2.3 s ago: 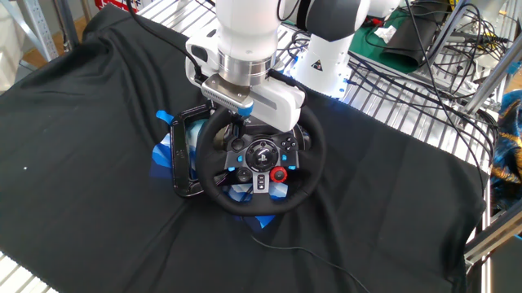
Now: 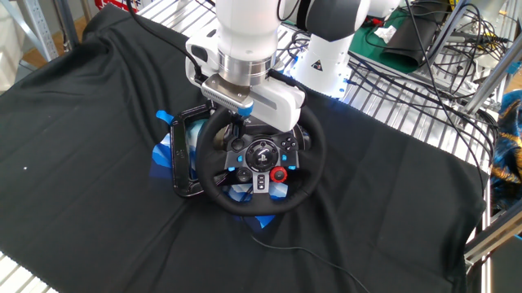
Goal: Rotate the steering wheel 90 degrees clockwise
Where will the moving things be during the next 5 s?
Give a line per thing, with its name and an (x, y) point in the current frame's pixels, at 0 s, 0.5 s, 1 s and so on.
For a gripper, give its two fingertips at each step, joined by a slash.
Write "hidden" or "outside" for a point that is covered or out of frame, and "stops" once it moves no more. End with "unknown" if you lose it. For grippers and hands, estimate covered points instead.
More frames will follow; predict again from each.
gripper: (238, 134)/(238, 134) (238, 134)/(238, 134) (238, 134)/(238, 134) (238, 134)/(238, 134) (239, 135)/(239, 135) (240, 132)/(240, 132) (238, 125)/(238, 125) (236, 124)/(236, 124) stops

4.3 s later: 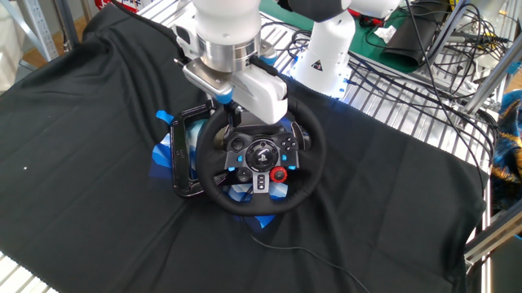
gripper: (234, 123)/(234, 123) (235, 123)/(235, 123) (234, 122)/(234, 122) (236, 119)/(236, 119) (233, 108)/(233, 108) (228, 106)/(228, 106) (221, 101)/(221, 101) (224, 100)/(224, 100) stops

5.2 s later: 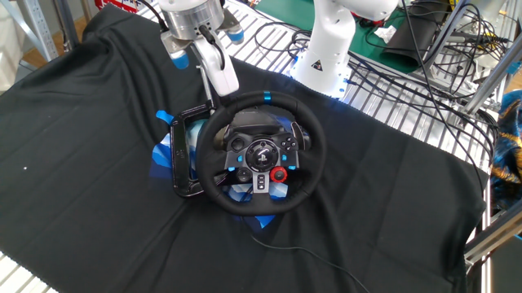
gripper: (226, 102)/(226, 102) (226, 102)/(226, 102) (226, 102)/(226, 102) (226, 102)/(226, 102) (226, 102)/(226, 102) (226, 102)/(226, 102) (226, 102)/(226, 102) (219, 90)/(233, 114) (219, 96)/(234, 118) (219, 100)/(234, 122) (219, 102)/(234, 124)

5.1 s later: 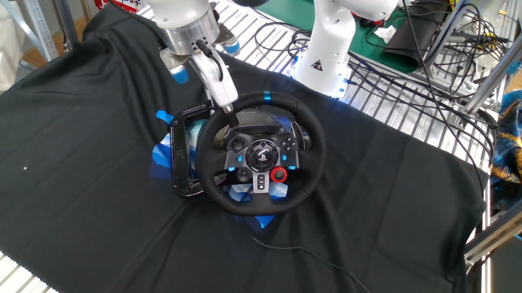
gripper: (219, 102)/(234, 124) (219, 105)/(234, 126) (219, 105)/(234, 127) (219, 105)/(234, 127) (219, 105)/(234, 127) (227, 110)/(232, 117) (234, 106)/(239, 113) (241, 102)/(246, 109) (246, 100)/(251, 107) (252, 96)/(256, 104) (252, 97)/(256, 105)

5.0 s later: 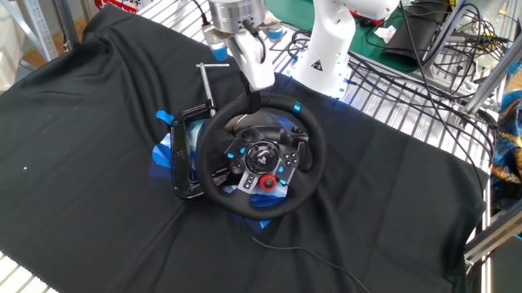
gripper: (252, 97)/(256, 105) (253, 99)/(258, 107) (257, 101)/(261, 108) (260, 100)/(264, 108) (266, 99)/(270, 107) (270, 101)/(274, 109) stops

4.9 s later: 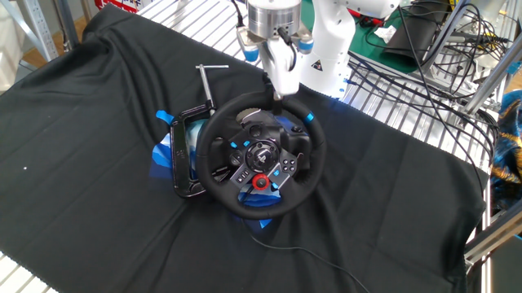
gripper: (271, 100)/(274, 108) (271, 100)/(274, 108) (269, 94)/(280, 117) (271, 93)/(282, 117) (271, 92)/(283, 117) (271, 93)/(282, 117) (272, 94)/(279, 117) (272, 89)/(280, 112) (265, 89)/(273, 113) (246, 87)/(256, 111) (239, 90)/(249, 115)

